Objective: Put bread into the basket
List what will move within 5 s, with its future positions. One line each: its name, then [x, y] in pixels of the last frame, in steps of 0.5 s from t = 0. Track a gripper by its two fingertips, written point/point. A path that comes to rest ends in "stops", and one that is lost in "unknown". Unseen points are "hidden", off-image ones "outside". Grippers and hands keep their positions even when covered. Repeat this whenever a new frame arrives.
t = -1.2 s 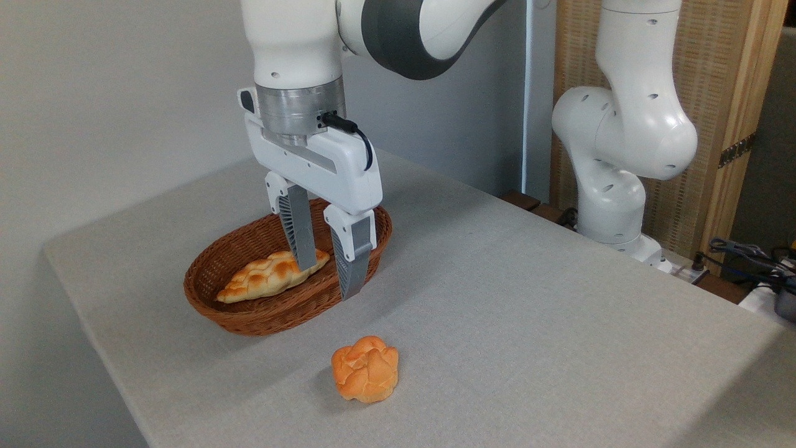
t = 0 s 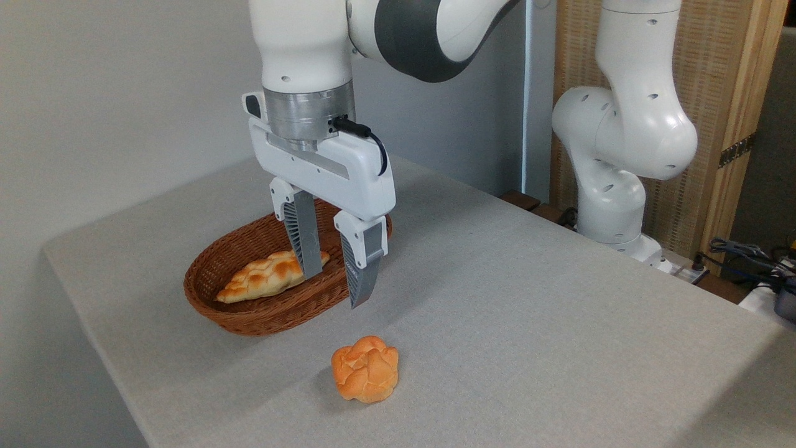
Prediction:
round orange bread roll: [366, 370] [366, 370] [366, 370] [366, 370] [366, 371] [366, 371] [366, 372] [338, 342] [276, 261] [277, 233] [282, 234]
robot gripper: [312, 276]/[354, 307] [337, 292]/[377, 325] [341, 325]/[379, 363] [348, 346]/[383, 384] [350, 353]/[385, 391] [353, 353]/[382, 388] [356, 353]/[378, 383] [328, 322]/[350, 351] [271, 243]/[289, 266] [271, 218]/[287, 241] [275, 241]/[300, 268]

